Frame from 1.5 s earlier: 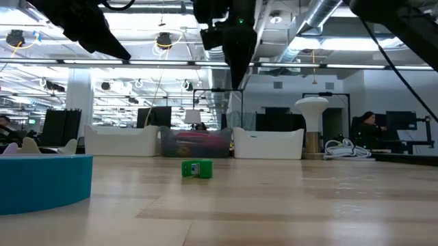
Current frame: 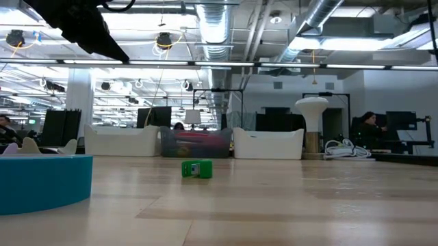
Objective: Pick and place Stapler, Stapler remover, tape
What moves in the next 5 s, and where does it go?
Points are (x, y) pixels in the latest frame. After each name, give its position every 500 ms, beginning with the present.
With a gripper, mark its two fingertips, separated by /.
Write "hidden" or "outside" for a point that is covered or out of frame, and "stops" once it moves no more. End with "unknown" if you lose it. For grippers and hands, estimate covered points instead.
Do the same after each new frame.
robot's right gripper: outside (264, 39)/(264, 39) (254, 80)/(254, 80) (242, 90)/(242, 90) (229, 97)/(229, 97) (231, 111)/(231, 111) (209, 91)/(209, 91) (220, 134)/(220, 134) (211, 128)/(211, 128) (198, 130)/(198, 130) (198, 126)/(183, 121)

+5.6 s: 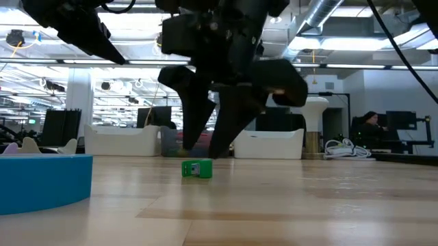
small green stapler: (197, 169) (196, 163) (192, 163) (191, 161) (187, 142) (181, 112) (191, 105) (206, 114) (209, 126) (204, 139) (197, 147)
robot's left gripper: (124, 63)/(124, 63) (124, 63)/(124, 63) (124, 63)/(124, 63) (124, 63)/(124, 63) (124, 63)/(124, 63) (118, 70)/(118, 70) stops
robot's right gripper: (212, 155)/(189, 148) (211, 160)/(191, 154) (195, 154)/(190, 153) (191, 153)/(191, 153) (179, 125)/(179, 125) (177, 91)/(177, 91) (193, 101)/(193, 101) (210, 111)/(210, 111) (209, 132)/(209, 132) (206, 131)/(206, 130) (202, 115)/(203, 114)

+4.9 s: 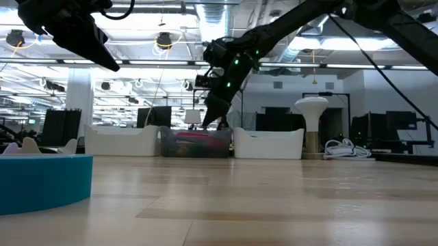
beige staple remover: (49, 155) (49, 155) (49, 155) (49, 155) (49, 155) (55, 155) (65, 156) (75, 156) (124, 103) (147, 79) (133, 100)
robot's left gripper: (118, 70)/(118, 70) (119, 70)/(118, 70) (120, 72)/(120, 72) (93, 75)/(93, 75) (85, 96)/(72, 90) (87, 144)/(66, 140) (75, 154)/(61, 151) (89, 149)/(89, 149) (148, 81)/(148, 81) (138, 69)/(138, 69) (126, 91)/(126, 91)
robot's right gripper: (202, 125)/(204, 123) (217, 78)/(217, 78) (241, 45)/(241, 45) (269, 31)/(269, 31) (266, 32)/(266, 32) (268, 27)/(268, 27) (268, 27)/(268, 27) (269, 29)/(269, 29) stops

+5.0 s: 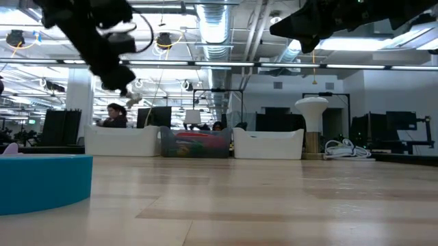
beige staple remover: (133, 100) (129, 112) (125, 124) (124, 126) (124, 126) hidden hidden hidden hidden hidden hidden
robot's left gripper: (126, 91)/(126, 91) (116, 113)/(116, 113) (116, 117)/(116, 117) (116, 117)/(116, 117) (116, 116)/(117, 116) (122, 118)/(123, 118) (124, 102)/(124, 102) (115, 75)/(115, 75) (28, 71)/(28, 71) outside outside
robot's right gripper: (269, 31)/(269, 31) (269, 31)/(269, 31) (269, 31)/(269, 31) (269, 30)/(269, 30) (271, 37)/(271, 37) (271, 37)/(271, 37) (270, 34)/(270, 34) (270, 33)/(270, 33) (270, 35)/(270, 35) (271, 39)/(271, 39) (272, 41)/(272, 41)

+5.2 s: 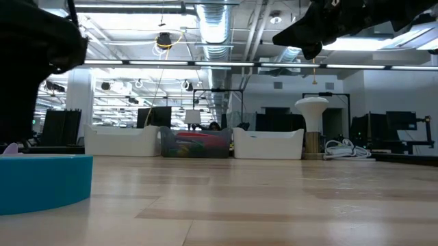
lilac staple remover: (8, 157) (5, 159) (38, 156) (131, 96) (137, 83) (128, 113) (119, 131) (118, 131) hidden hidden hidden
robot's left gripper: (8, 141)/(19, 139) (4, 159)/(17, 157) (34, 153)/(35, 153) (132, 92)/(132, 92) (137, 77)/(137, 77) (129, 107)/(129, 107) (116, 128)/(117, 128) (116, 126)/(117, 126) (131, 127)/(132, 127) (147, 121)/(147, 121) (127, 93)/(127, 93)
robot's right gripper: (272, 41)/(272, 41) (272, 41)/(272, 41) (272, 41)/(272, 41) (272, 41)/(272, 41) (272, 41)/(272, 41) (272, 40)/(272, 40) (272, 40)/(272, 40) (272, 40)/(272, 40) (273, 28)/(273, 29) (257, 29)/(257, 29) (200, 31)/(200, 31)

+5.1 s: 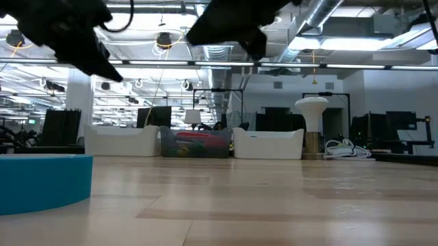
blue tape roll: (31, 183) (31, 183) (31, 183) (31, 183) (31, 183) (31, 183) (31, 183) (31, 183) (30, 175) (82, 139) (162, 103)
robot's left gripper: (122, 82)/(122, 82) (116, 72)/(116, 72) (114, 75)/(114, 75) (113, 75)/(113, 75) (113, 76)/(113, 75) (113, 76)/(113, 76) (113, 76)/(113, 76) (113, 76)/(113, 76) (110, 82)/(110, 82) (104, 97)/(104, 97) (104, 97)/(104, 97)
robot's right gripper: (190, 40)/(190, 40) (120, 34)/(121, 37) (88, 111)/(106, 125) (87, 111)/(105, 125) (92, 115)/(110, 129) (82, 110)/(99, 124) (15, 31)/(40, 67) (45, 80)/(88, 117) (28, 170)/(73, 189) (104, 153)/(107, 154) (198, 79)/(199, 79)

